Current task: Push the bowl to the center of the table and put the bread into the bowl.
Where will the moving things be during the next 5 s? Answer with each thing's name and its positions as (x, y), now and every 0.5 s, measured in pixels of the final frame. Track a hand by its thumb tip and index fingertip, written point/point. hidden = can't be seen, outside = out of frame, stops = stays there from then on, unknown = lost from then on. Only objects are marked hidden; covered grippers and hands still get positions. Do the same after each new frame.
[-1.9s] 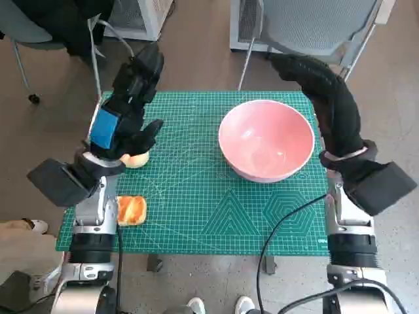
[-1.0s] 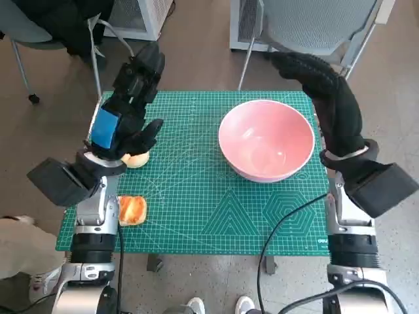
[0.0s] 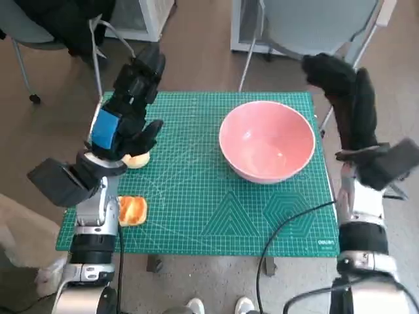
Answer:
pink bowl: (266, 141) (266, 141) (266, 141) (266, 141) (266, 141) (263, 141) (253, 142) (243, 142) (234, 144) (225, 145) (223, 145)
left robot hand: (162, 122)/(155, 44) (160, 120)/(153, 42) (158, 120)/(150, 41) (157, 119)/(148, 41) (156, 119)/(147, 41) (155, 119)/(146, 40) (153, 118)/(143, 40) (151, 118)/(141, 40) (150, 120)/(140, 42) (149, 119)/(138, 42) (147, 121)/(136, 44)
right robot hand: (363, 69)/(304, 60) (363, 71)/(321, 66) (357, 80)/(326, 79) (356, 90)/(327, 92) (357, 96)/(328, 98) (351, 99)/(322, 102) (337, 102)/(309, 105) (325, 104)/(297, 107) (314, 105)/(287, 108) (305, 103)/(276, 105) (307, 92)/(267, 86)

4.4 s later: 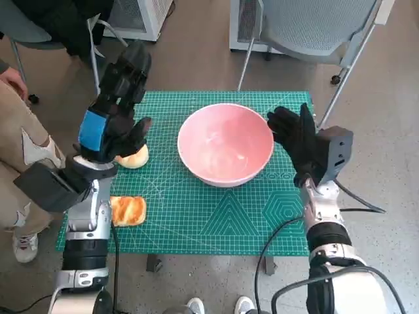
left robot hand: (149, 119)/(138, 42) (147, 121)/(136, 44) (145, 122)/(134, 46) (144, 124)/(133, 48) (147, 124)/(137, 50) (141, 133)/(132, 52) (118, 172)/(113, 85) (100, 225)/(107, 133) (105, 241)/(120, 154) (117, 234)/(134, 159) (118, 226)/(137, 158)
right robot hand: (304, 105)/(278, 109) (306, 94)/(269, 90) (308, 84)/(260, 71) (309, 77)/(252, 56) (308, 80)/(247, 59) (307, 90)/(245, 67) (307, 96)/(245, 70) (305, 98)/(244, 71) (305, 98)/(244, 70) (308, 95)/(246, 69) (308, 95)/(246, 68)

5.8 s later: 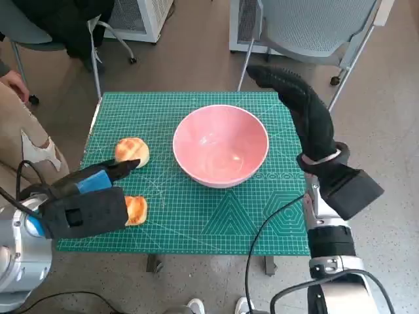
long ridged bread loaf: (118, 211) (118, 211) (118, 211) (118, 211) (118, 211) hidden (116, 218) hidden (115, 193) (116, 177) (123, 157)
left robot hand: (122, 226)/(139, 162) (127, 230)/(141, 169) (132, 232)/(144, 177) (136, 231)/(147, 182) (136, 227)/(145, 186) (131, 224)/(143, 190) (129, 227)/(144, 192) (128, 226)/(145, 190) (130, 213)/(149, 177) (131, 194)/(151, 156) (139, 175)/(159, 136)
right robot hand: (309, 96)/(247, 69) (310, 96)/(248, 69) (312, 94)/(249, 68) (316, 92)/(251, 67) (320, 91)/(252, 67) stops

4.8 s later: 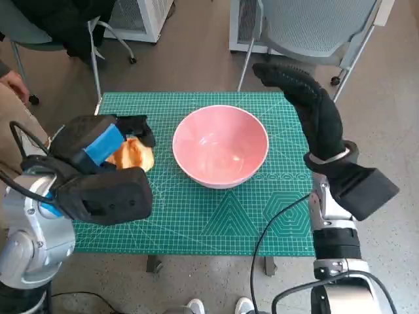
long ridged bread loaf: (117, 165) (132, 144) (165, 117) (195, 106) (205, 109) (214, 126) (225, 149) (216, 156) (220, 153) stops
left robot hand: (132, 182)/(153, 143) (149, 164)/(169, 124) (183, 137)/(201, 101) (212, 125)/(230, 91) (221, 124)/(242, 86) (221, 126)/(247, 79) (219, 125)/(247, 67) (199, 117)/(230, 48) (149, 135)/(175, 54) (119, 151)/(141, 70) (123, 158)/(142, 91)
right robot hand: (323, 91)/(253, 67) (323, 91)/(254, 67) (324, 94)/(256, 70) (335, 101)/(268, 75) (345, 106)/(279, 76) (349, 107)/(284, 76) (346, 107)/(283, 77) (342, 107)/(280, 77) (337, 107)/(274, 78) stops

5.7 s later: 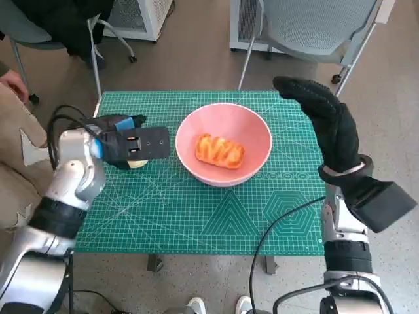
round bread bun: (132, 152) (132, 152) (133, 154) (135, 155) (137, 157) (138, 158) (138, 150) (137, 140) (136, 130) (152, 105) (168, 80)
left robot hand: (128, 167)/(145, 120) (126, 167)/(142, 126) (127, 170)/(142, 130) (129, 173)/(144, 134) (131, 176)/(145, 137) (130, 172)/(145, 138) (129, 162)/(144, 130) (128, 151)/(143, 120) (127, 139)/(141, 109) (145, 120)/(161, 84) (163, 101)/(180, 60)
right robot hand: (343, 105)/(274, 81) (344, 105)/(275, 81) (347, 107)/(278, 82) (350, 109)/(281, 82) (354, 111)/(283, 83) (356, 110)/(286, 82) (354, 109)/(285, 82) (352, 108)/(283, 82) (350, 107)/(282, 82) (349, 104)/(281, 80) (349, 102)/(280, 78)

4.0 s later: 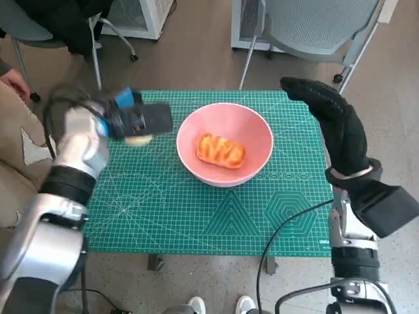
round bread bun: (136, 130) (152, 105) (168, 80) (188, 81) (210, 98) (232, 116) (235, 138) (229, 132) stops
left robot hand: (127, 139)/(141, 109) (145, 120)/(161, 84) (163, 101)/(180, 60) (183, 103)/(202, 61) (204, 119)/(225, 79) (225, 135)/(247, 97) (227, 133)/(246, 75) (224, 112)/(229, 44) (206, 95)/(190, 8) (181, 105)/(157, 3) (172, 116)/(145, 5)
right robot hand: (350, 107)/(282, 82) (349, 104)/(281, 80) (349, 102)/(280, 78) (350, 101)/(281, 77) (354, 101)/(284, 76) (357, 101)/(287, 75) (355, 99)/(286, 72) (353, 93)/(283, 65) (347, 81)/(270, 50) (334, 70)/(250, 37) (327, 67)/(244, 36)

